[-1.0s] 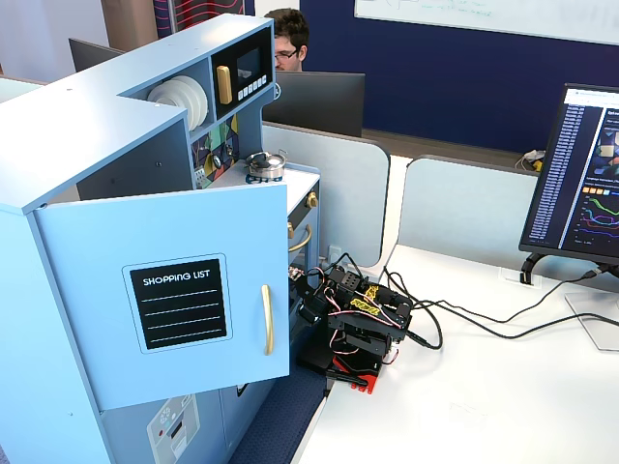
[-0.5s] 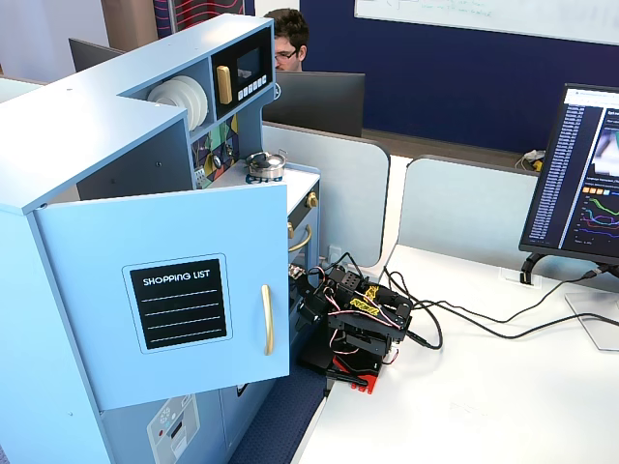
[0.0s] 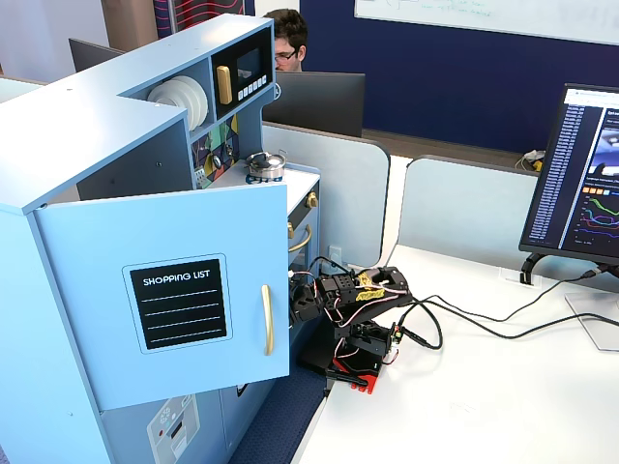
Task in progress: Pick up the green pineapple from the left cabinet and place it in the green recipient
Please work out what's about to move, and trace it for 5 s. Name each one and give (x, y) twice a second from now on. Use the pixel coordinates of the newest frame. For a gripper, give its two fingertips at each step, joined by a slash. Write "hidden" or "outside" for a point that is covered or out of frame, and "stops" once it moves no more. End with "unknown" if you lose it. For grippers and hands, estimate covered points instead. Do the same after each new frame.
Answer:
black robot gripper: (240, 322)/(244, 317) (215, 301)/(221, 289) (201, 304)/(209, 290) (188, 307)/(196, 291) (178, 307)/(186, 292) (174, 303)/(180, 291) (189, 272)/(194, 260) (224, 238)/(230, 226) (211, 200)/(219, 188) (204, 194)/(211, 183) (197, 197)/(205, 185)

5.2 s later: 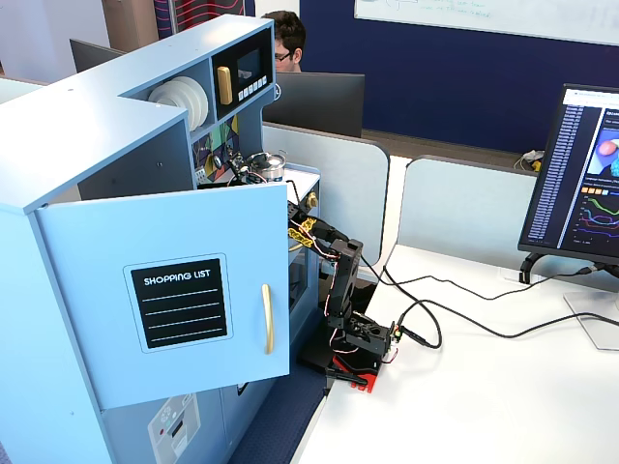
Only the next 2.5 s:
black robot gripper: (194, 198)/(202, 186) (223, 251)/(229, 241) (254, 317)/(259, 311) (260, 325)/(264, 320) (265, 332)/(269, 328) (269, 338)/(273, 334)

